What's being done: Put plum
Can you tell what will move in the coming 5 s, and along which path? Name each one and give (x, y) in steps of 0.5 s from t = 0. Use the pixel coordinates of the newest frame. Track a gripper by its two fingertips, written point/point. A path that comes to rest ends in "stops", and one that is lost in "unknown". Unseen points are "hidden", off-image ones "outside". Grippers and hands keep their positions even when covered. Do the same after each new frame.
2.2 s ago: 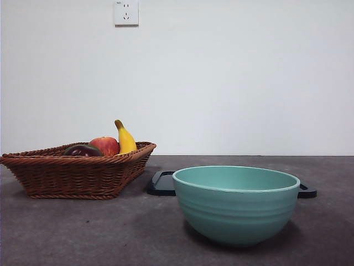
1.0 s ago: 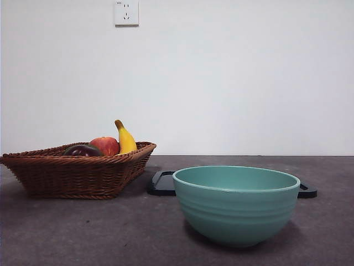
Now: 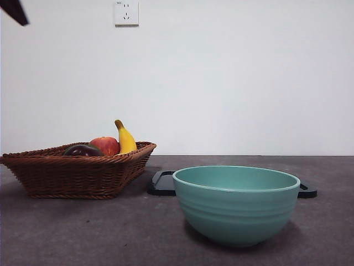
dark red plum: (83, 161) (83, 161) (82, 161) (81, 125) (165, 64) (220, 154) (232, 187) (232, 198) stops
left gripper: (0, 36)/(27, 24) (49, 107)/(87, 101) (64, 160)/(99, 159) (64, 129)/(100, 131) (144, 80)/(190, 59) (197, 160)/(248, 163) (210, 192)/(260, 197) (219, 175)/(276, 179) (174, 60)/(216, 35) (32, 5)/(71, 1) (22, 52)/(38, 0)

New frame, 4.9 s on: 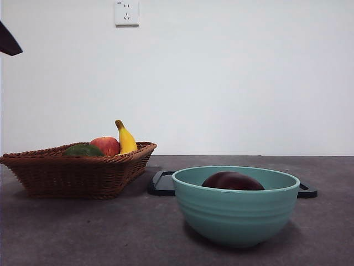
dark red plum: (232, 199) (232, 199) (232, 199) (232, 199) (232, 199) (234, 199) (237, 187) (217, 133) (223, 137) (221, 154) (222, 163)
teal bowl: (235, 206) (235, 206) (235, 206) (235, 206) (235, 206) (236, 205) (238, 194) (220, 138) (222, 142) (221, 159) (224, 166)
left gripper: (21, 53)/(36, 0) (31, 49)/(50, 0) (33, 48)/(52, 0) (36, 46)/(55, 0) (39, 45)/(58, 0) (40, 44)/(58, 0) (43, 43)/(62, 0) stops
right gripper: outside outside outside (289, 100)/(326, 122) (268, 156)/(302, 166) (266, 188)/(286, 191) (266, 178)/(271, 178) (249, 127)/(255, 127) (248, 133)/(253, 133) (245, 150)/(250, 151) (249, 157)/(254, 157)

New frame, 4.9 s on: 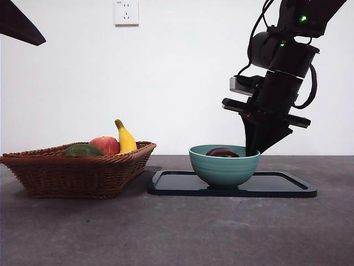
left gripper: (44, 42)/(63, 0) (44, 42)/(63, 0) (44, 42)/(63, 0) (44, 42)/(63, 0) (46, 42)/(64, 0) (52, 38)/(71, 0) (55, 36)/(74, 0) (58, 35)/(76, 0) (95, 18)/(116, 0) (153, 35)/(186, 7) (201, 94)/(240, 77)
right gripper: (249, 157)/(253, 157) (246, 157)/(255, 158) (245, 150)/(259, 153) (258, 74)/(272, 78) (282, 18)/(296, 21) (315, 0)/(327, 7) outside outside outside outside outside

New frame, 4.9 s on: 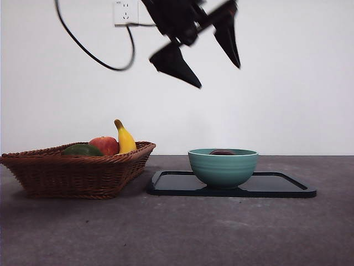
dark red plum: (223, 163) (223, 163) (221, 162) (226, 141) (162, 55) hidden (66, 30) (73, 128) (75, 160) stops
left gripper: (200, 87)/(239, 68) (208, 147)/(250, 142) (203, 161)/(245, 159) (210, 138)/(244, 140) (148, 52)/(180, 52) outside (47, 25)/(89, 27) (55, 122)/(95, 124) (57, 155)/(95, 156) (55, 118)/(100, 110) (65, 75)/(101, 31)

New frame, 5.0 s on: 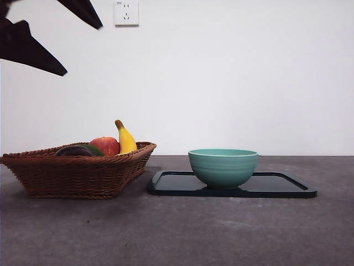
teal bowl: (223, 168) (223, 168) (223, 168) (223, 168) (223, 168) (222, 166) (227, 117) (236, 69) (233, 126) (230, 190) (235, 207)
left gripper: (65, 74)/(101, 28) (55, 73)/(87, 22) (55, 73)/(87, 22) (55, 73)/(87, 22) (54, 73)/(86, 22) stops
right gripper: outside outside outside (251, 106)/(275, 114) (240, 138)/(262, 146) (244, 155)/(253, 157) (252, 109)/(257, 110) (266, 59)/(274, 62) (261, 109)/(270, 110) (257, 169)/(264, 167) (262, 184)/(271, 181)

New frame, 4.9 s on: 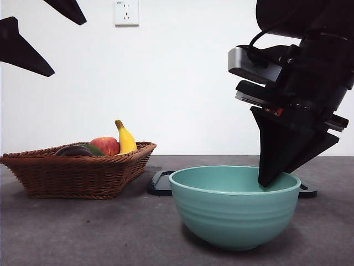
left gripper: (53, 74)/(84, 23) (50, 76)/(82, 24) (50, 76)/(82, 24) (50, 76)/(82, 24) (53, 70)/(78, 31) (61, 45)/(66, 41) (60, 7)/(64, 4) outside outside outside outside
right gripper: (263, 185)/(270, 182) (255, 176)/(280, 175) (264, 37)/(284, 50) (302, 0)/(318, 19) (303, 1)/(316, 16) (306, 2)/(311, 6) stops

